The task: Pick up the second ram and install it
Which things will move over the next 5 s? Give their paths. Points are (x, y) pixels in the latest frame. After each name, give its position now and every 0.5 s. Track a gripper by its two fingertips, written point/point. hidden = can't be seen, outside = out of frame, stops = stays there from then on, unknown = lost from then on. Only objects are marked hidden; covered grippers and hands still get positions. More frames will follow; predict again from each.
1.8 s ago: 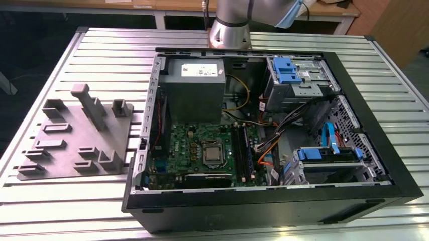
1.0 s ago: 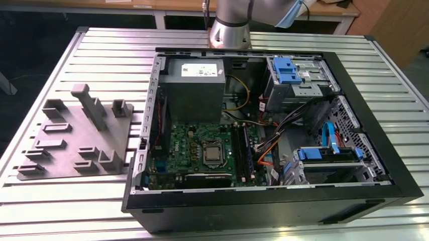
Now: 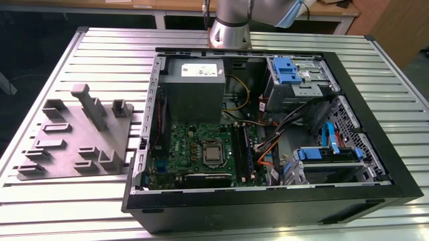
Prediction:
blue RAM stick: (251, 5) (251, 8) (250, 10) (250, 13) (250, 16) (250, 19) (249, 22) (249, 27) (249, 31) (248, 36) (248, 41)
gripper: outside outside outside outside outside (249, 1)/(248, 1) (248, 7)/(247, 7) (248, 12)/(247, 12) (247, 18)/(246, 18) (247, 22)/(246, 22) (247, 26)/(246, 26)

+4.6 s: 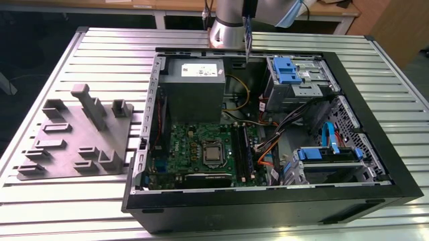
blue RAM stick: (248, 37) (248, 42) (247, 46) (247, 51) (247, 55) (246, 60) (245, 65) (244, 70) (243, 74) (243, 78) (243, 82)
gripper: (247, 23)/(246, 23) (247, 27)/(246, 27) (246, 32)/(245, 32) (246, 36)/(244, 36) (245, 41)/(244, 41) (244, 47)/(243, 47) (244, 52)/(243, 52) (243, 57)/(242, 57) (242, 61)/(241, 61) (241, 65)/(241, 65) (241, 69)/(240, 69)

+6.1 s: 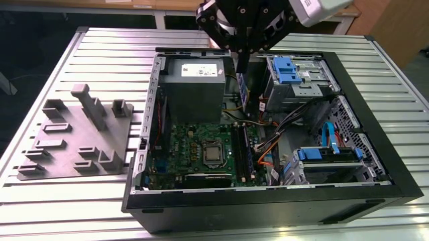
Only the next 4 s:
blue RAM stick: (243, 90) (243, 94) (243, 98) (243, 101) (243, 105) (243, 109) (242, 112) (242, 116) (242, 119)
gripper: (241, 76)/(240, 76) (241, 80)/(240, 80) (241, 83)/(240, 83) (241, 86)/(240, 86) (241, 89)/(240, 90) (240, 92)/(240, 93) (240, 95)/(239, 95) (240, 98)/(239, 98) (240, 101)/(239, 101)

